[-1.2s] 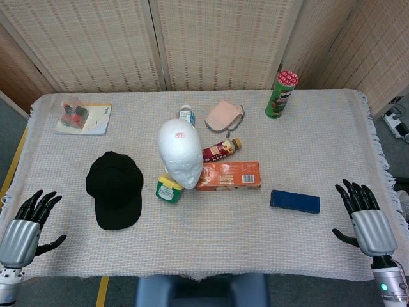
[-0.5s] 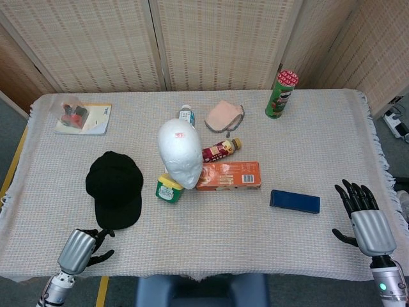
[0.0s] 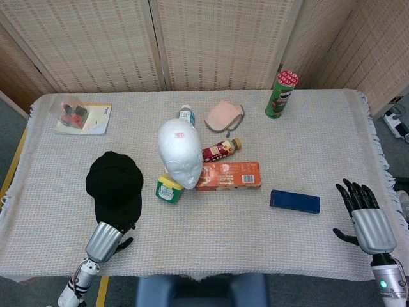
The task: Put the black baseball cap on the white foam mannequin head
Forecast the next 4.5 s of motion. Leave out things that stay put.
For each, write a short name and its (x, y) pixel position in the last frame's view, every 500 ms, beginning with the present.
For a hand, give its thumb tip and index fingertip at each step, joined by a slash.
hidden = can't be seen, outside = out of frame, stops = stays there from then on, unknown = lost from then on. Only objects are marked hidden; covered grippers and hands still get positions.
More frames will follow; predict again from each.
black baseball cap: (115, 189) (115, 189) (115, 189) (112, 184) (102, 156) (104, 126) (151, 116) (179, 148) (180, 155) (180, 157)
left robot hand: (132, 239)/(134, 226) (127, 228)/(130, 216) (123, 226)/(125, 214) (113, 219)/(114, 208) (99, 191)/(98, 182) (97, 160)/(94, 154) (143, 152)/(141, 146) (172, 186)/(173, 180) (152, 197)/(158, 178) (75, 229)/(64, 190)
right robot hand: (334, 229)/(337, 185) (337, 228)/(341, 183) (336, 230)/(339, 184) (334, 231)/(338, 185) (334, 232)/(336, 186) (334, 233)/(336, 187) (338, 231)/(342, 184) (342, 229)/(349, 182) (340, 229)/(346, 183) (338, 229)/(344, 183)

